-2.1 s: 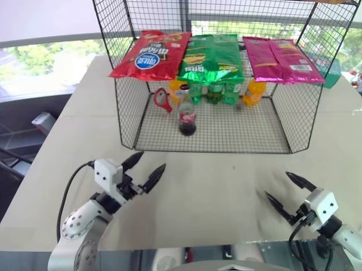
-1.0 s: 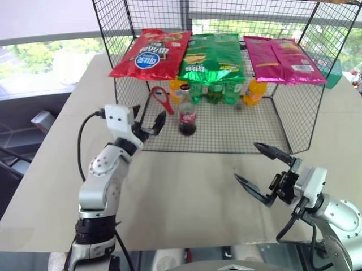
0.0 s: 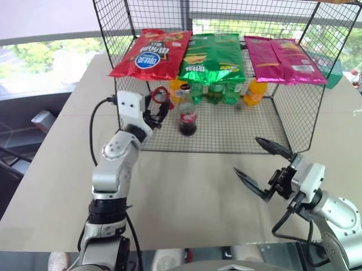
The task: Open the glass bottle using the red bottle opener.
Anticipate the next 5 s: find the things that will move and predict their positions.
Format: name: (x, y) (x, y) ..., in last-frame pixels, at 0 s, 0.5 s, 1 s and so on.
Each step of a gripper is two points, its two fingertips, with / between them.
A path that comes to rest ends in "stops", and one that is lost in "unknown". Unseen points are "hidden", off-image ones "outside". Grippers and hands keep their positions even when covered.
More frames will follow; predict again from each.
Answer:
red bottle opener: (162, 98) (161, 98) (162, 107) (181, 139) (192, 145) (197, 153) (204, 158) (229, 154) (231, 153) (232, 153) (235, 152)
glass cola bottle: (187, 112) (187, 112) (187, 112) (184, 111) (184, 111) (184, 111) (185, 111) (187, 111) (187, 111) (188, 111) (192, 130)
red metal bottle cap: (184, 87) (184, 87) (184, 87) (182, 86) (182, 86) (182, 86) (182, 86) (186, 86) (186, 86) (186, 85) (192, 104)
left gripper: (150, 94)/(169, 100) (159, 96)/(163, 97) (160, 106)/(164, 107) (180, 135)/(183, 138) (192, 141)/(195, 144) (194, 143)/(200, 157) (186, 138)/(198, 163) (170, 124)/(190, 139) (173, 112)/(196, 124) (181, 101)/(200, 112) (193, 115)/(208, 129)
right gripper: (255, 137)/(234, 168) (259, 134)/(235, 162) (250, 146)/(231, 170) (206, 146)/(201, 173) (196, 147)/(192, 169) (195, 156)/(192, 166) (203, 160)/(200, 168) (226, 156)/(222, 161) (228, 156)/(224, 161) (228, 155)/(225, 159) (231, 154)/(227, 158)

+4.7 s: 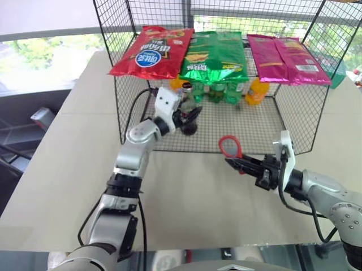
red bottle opener: (232, 153) (237, 152) (243, 144) (241, 136) (223, 141) (225, 128) (228, 121) (229, 120) (218, 135) stops
glass cola bottle: (188, 111) (195, 142) (199, 163) (199, 166) (200, 165) (202, 161) (204, 154) (204, 154) (204, 158) stops
red metal bottle cap: (187, 85) (195, 117) (200, 140) (200, 147) (201, 145) (205, 137) (207, 128) (205, 130) (203, 137) (203, 139) (206, 137)
left gripper: (186, 98)/(203, 107) (198, 126)/(211, 144) (207, 140)/(217, 166) (211, 139)/(217, 162) (213, 143)/(217, 158) (216, 136)/(219, 150) (217, 128)/(221, 141) (216, 128)/(220, 141) (212, 132)/(219, 147) (211, 133)/(221, 161) (209, 136)/(215, 152)
right gripper: (228, 155)/(225, 159) (233, 153)/(229, 158) (239, 146)/(235, 150) (238, 135)/(233, 140) (220, 135)/(217, 142) (224, 122)/(222, 131) (227, 116)/(226, 125) (228, 114)/(227, 124) (218, 127)/(218, 138) stops

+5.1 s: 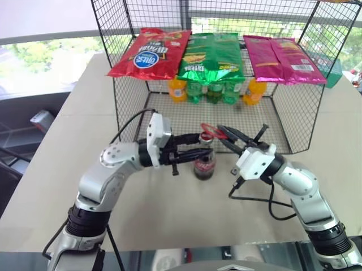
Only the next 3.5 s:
red bottle opener: (217, 133) (218, 138) (217, 141) (217, 138) (209, 121) (251, 167) (255, 173) (254, 172)
red metal bottle cap: (206, 136) (207, 137) (207, 138) (208, 138) (199, 138) (196, 141) (195, 143) hidden
left gripper: (208, 136)/(213, 150) (209, 137)/(214, 152) (208, 138)/(212, 153) (208, 139)/(213, 153) (208, 136)/(216, 150) (208, 138)/(214, 153) (208, 140)/(215, 155) (204, 137)/(214, 160)
right gripper: (217, 125)/(218, 138) (218, 130)/(218, 142) (216, 131)/(216, 143) (216, 127)/(218, 138) (209, 109)/(212, 120) (252, 166)/(248, 171) (260, 164)/(243, 178) (258, 146)/(240, 163)

